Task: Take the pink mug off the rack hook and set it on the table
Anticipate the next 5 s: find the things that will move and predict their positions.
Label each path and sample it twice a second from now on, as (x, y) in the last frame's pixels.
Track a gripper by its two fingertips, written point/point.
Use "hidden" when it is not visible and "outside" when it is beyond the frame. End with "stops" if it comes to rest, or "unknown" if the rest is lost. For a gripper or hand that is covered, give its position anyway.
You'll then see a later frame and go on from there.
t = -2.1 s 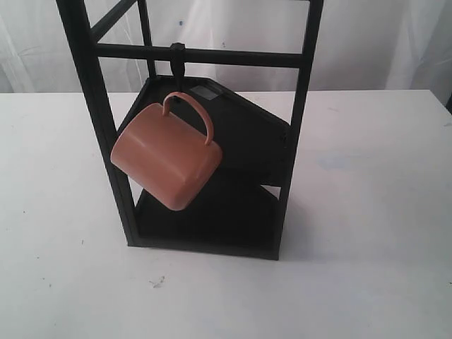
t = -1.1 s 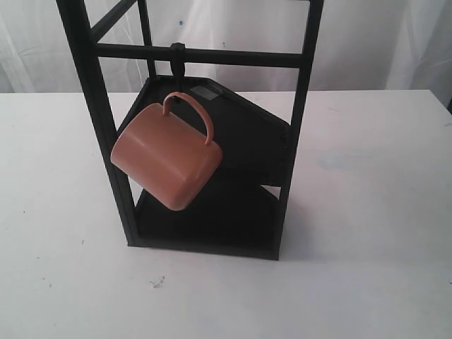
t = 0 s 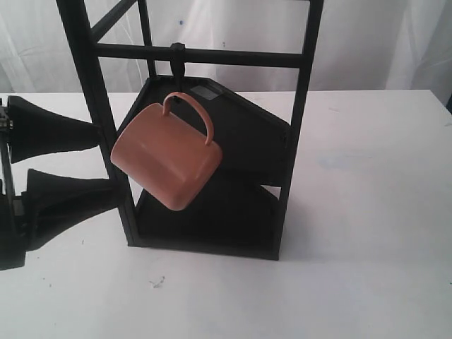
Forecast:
pink mug: (167, 153) (167, 153) (167, 153) (174, 156) (175, 157) (169, 155) (170, 155) (173, 156) (176, 156) stops
robot's left gripper: (98, 136)/(128, 185) (102, 134)/(135, 176) (122, 138)/(152, 176) (139, 151)/(160, 194) (149, 144)/(169, 178) (159, 150)/(179, 177) (163, 158)/(183, 184) (164, 160)/(184, 187) (173, 166)/(196, 199) (173, 163)/(197, 194) (180, 163)/(203, 191)

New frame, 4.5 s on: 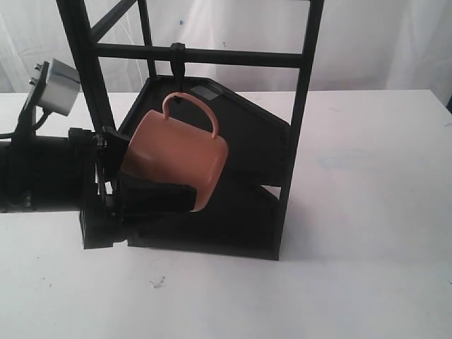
pink mug: (174, 156) (177, 155) (179, 155) (182, 154) (186, 144) (190, 135) (194, 143) (192, 185) (177, 211) (155, 273) (110, 315)
robot's left gripper: (173, 163)/(197, 194) (180, 163)/(203, 191) (181, 163)/(204, 192) (185, 169)/(201, 189) (193, 176)/(197, 182) (203, 160)/(206, 166) (209, 167)/(211, 175) (200, 227)/(199, 239) (182, 245)/(179, 260) (153, 296)/(147, 315) outside

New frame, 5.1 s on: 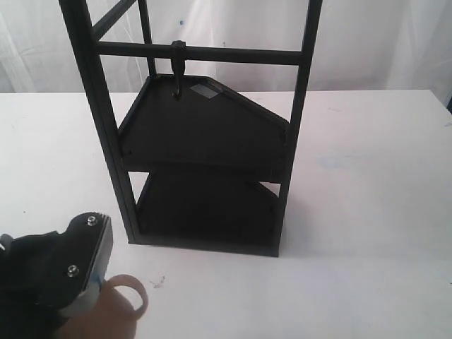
pink mug: (100, 321) (91, 319) (86, 315) (95, 306) (106, 292) (103, 297) (107, 295) stops
robot's left gripper: outside outside outside (98, 337)/outside (111, 323)/(115, 334) (109, 328)/outside (114, 324)/(118, 335) (116, 326)/(120, 336) (116, 325)/(120, 336) (115, 321)/outside (116, 309)/(126, 331)

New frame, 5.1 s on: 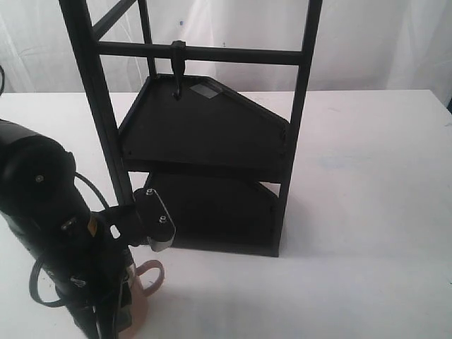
robot's left gripper: (116, 305)/(127, 330) (116, 285)/(136, 325) (131, 270)/(148, 296) (125, 232)/(127, 235) (86, 207)/(88, 209) (62, 86)/(65, 88) outside outside outside outside outside

